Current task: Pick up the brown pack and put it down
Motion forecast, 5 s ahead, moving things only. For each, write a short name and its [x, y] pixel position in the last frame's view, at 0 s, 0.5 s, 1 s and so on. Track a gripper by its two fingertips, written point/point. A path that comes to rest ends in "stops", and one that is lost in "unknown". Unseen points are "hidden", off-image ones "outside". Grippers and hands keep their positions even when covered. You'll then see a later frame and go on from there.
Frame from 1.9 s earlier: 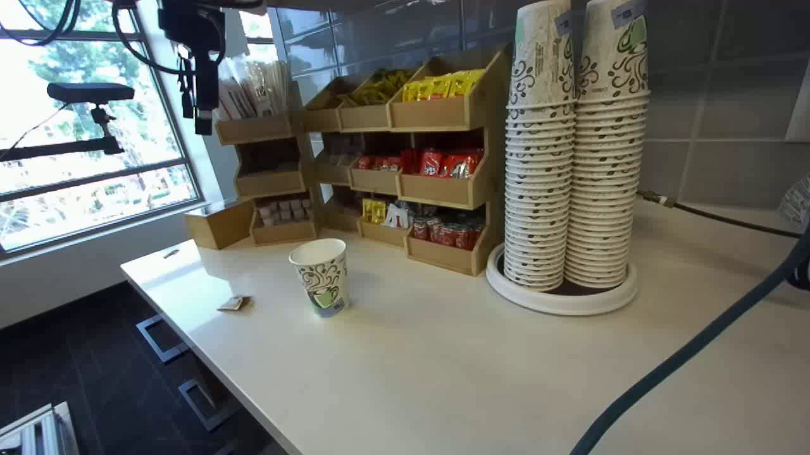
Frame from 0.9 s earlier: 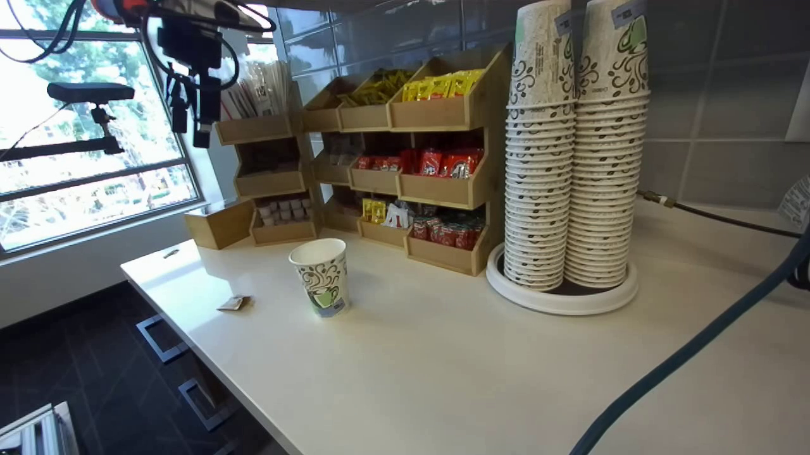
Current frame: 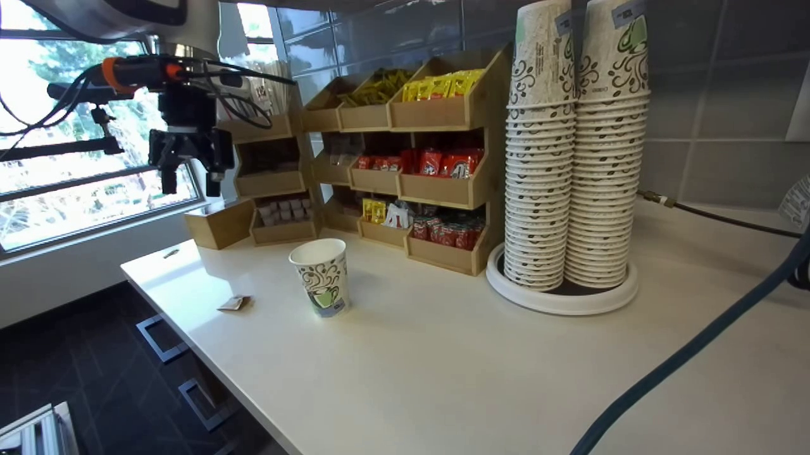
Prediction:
gripper: [213, 197]/[174, 195] [222, 214]/[183, 212] [226, 242]/[187, 242] [232, 265]/[194, 265] [243, 271]/[203, 275] [244, 271]/[203, 276] [244, 273]/[196, 282] [247, 279]/[197, 291] [252, 284]/[202, 297] stops

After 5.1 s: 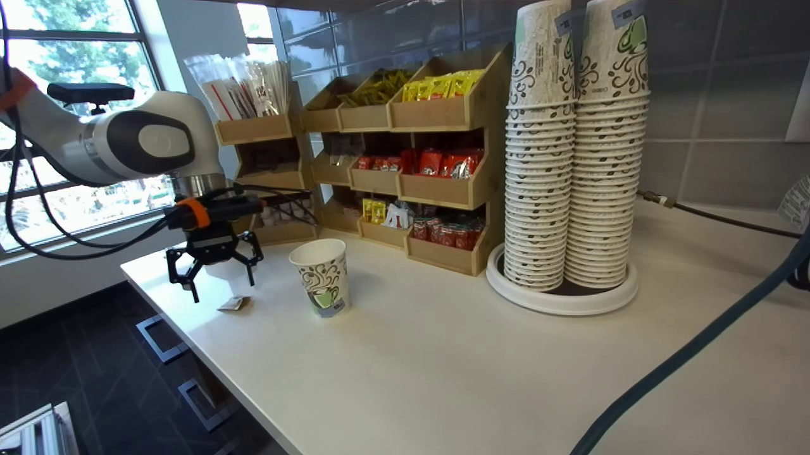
small brown packet: [234, 303] [234, 303] [237, 302] [242, 300] [247, 298] [250, 279] [254, 260] [257, 250] [267, 222] [283, 207] [291, 201]
gripper: [250, 285]/[200, 301] [251, 285]/[205, 301] [249, 294]/[228, 302] [246, 295]/[242, 296] [249, 294]/[245, 296] [254, 275]/[251, 277] [260, 251]/[256, 253] [263, 245]/[259, 247] [272, 217]/[268, 219] [291, 193]/[287, 195] [296, 194]/[292, 196]

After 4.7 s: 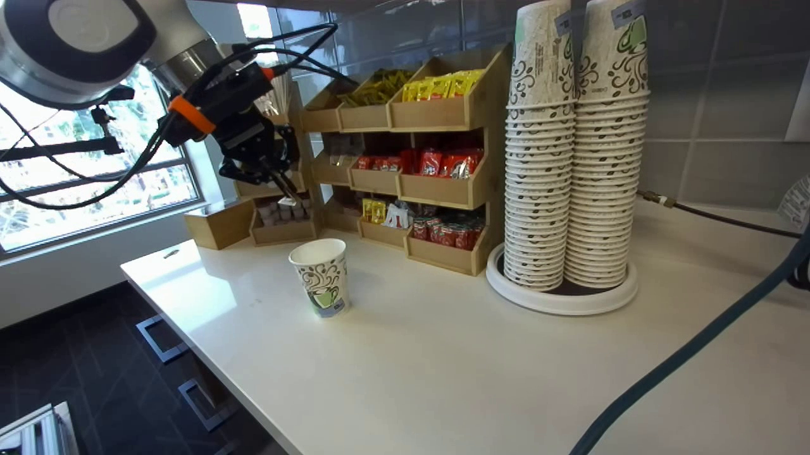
small brown packet: [289, 202] [292, 201] [295, 200] [298, 204] [304, 208] [311, 212] [317, 218] stops
gripper: [295, 192]/[291, 194] [298, 191]/[294, 193] [302, 189]/[298, 191] [307, 192]/[303, 194] [312, 191]/[308, 192] [319, 198]/[315, 198] [327, 205]/[323, 205] [329, 210]/[325, 211] [330, 205]/[326, 206] stops

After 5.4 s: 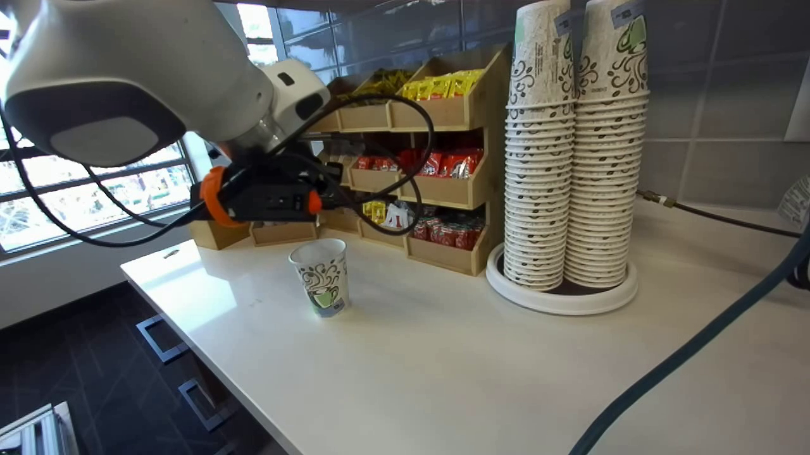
small brown packet: [319, 220] [315, 222] hidden hidden hidden hidden hidden [280, 209] [254, 217] [239, 228] [225, 239]
gripper: [325, 203]/[321, 203] [318, 207]/[313, 207] [315, 213]/[310, 212] [319, 211]/[314, 211] [320, 206]/[316, 206] [318, 203]/[313, 203] [310, 203]/[306, 203] [290, 200]/[285, 201] [264, 209]/[260, 210] [241, 207]/[236, 209] [232, 229]/[228, 230]

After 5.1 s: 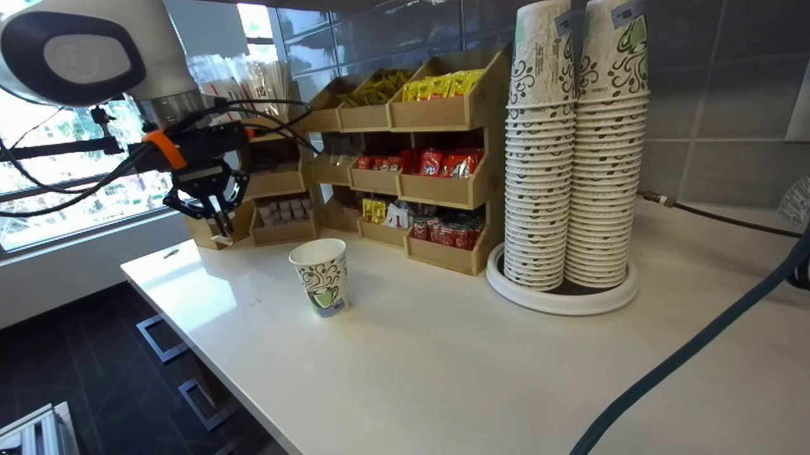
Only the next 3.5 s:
small brown packet: [223, 240] [235, 251] [247, 263] [259, 274] [267, 283] stops
gripper: [232, 232]/[227, 234] [236, 249]/[232, 251] [246, 263]/[239, 266] [260, 263]/[229, 275] [263, 255]/[217, 270] [270, 249]/[223, 262] [265, 224]/[215, 231] [259, 197]/[210, 202]

